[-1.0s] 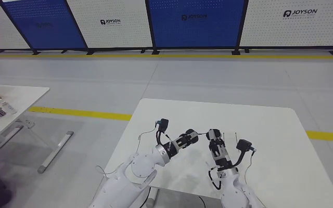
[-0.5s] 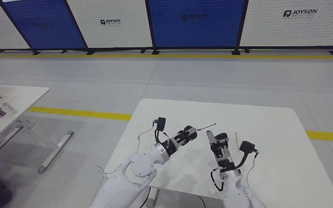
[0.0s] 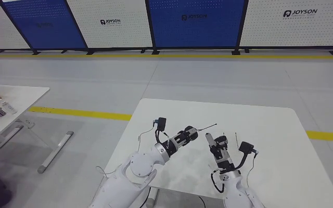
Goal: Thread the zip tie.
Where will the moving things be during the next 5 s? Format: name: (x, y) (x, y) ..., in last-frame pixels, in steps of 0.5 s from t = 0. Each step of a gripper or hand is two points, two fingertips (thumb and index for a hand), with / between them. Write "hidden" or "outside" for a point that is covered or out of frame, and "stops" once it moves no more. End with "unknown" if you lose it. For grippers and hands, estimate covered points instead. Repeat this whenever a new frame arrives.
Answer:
black zip tie: (203, 129) (201, 127) (202, 128) (204, 128) (206, 128) (207, 128) stops
robot's left gripper: (197, 128)/(197, 128) (196, 127)/(196, 127) (198, 127)/(198, 126) (199, 127)/(199, 126) (200, 126)/(200, 126) (202, 127)/(202, 127) (203, 128)/(203, 128) stops
robot's right gripper: (206, 134)/(218, 137) (207, 135)/(233, 131) (204, 137)/(226, 132) (203, 137)/(222, 132) (202, 135)/(220, 132) (200, 133)/(214, 131) (199, 133)/(210, 131) (200, 132)/(208, 130) (201, 132)/(206, 130) (202, 132)/(204, 131) (202, 132)/(203, 132)

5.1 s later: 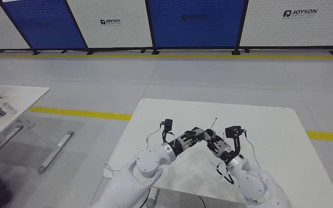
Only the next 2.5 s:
black zip tie: (209, 129) (207, 131) (204, 129) (201, 127) (198, 125) (191, 122)
robot's left gripper: (203, 129)/(203, 129) (205, 128)/(205, 128) (206, 128)/(207, 128) (209, 129)/(209, 129) (197, 122)/(197, 122) (187, 119)/(187, 118)
robot's right gripper: (202, 132)/(202, 132) (200, 133)/(200, 133) (199, 134)/(199, 134) (199, 135)/(199, 135) (211, 129)/(223, 128) (245, 124)/(254, 129)

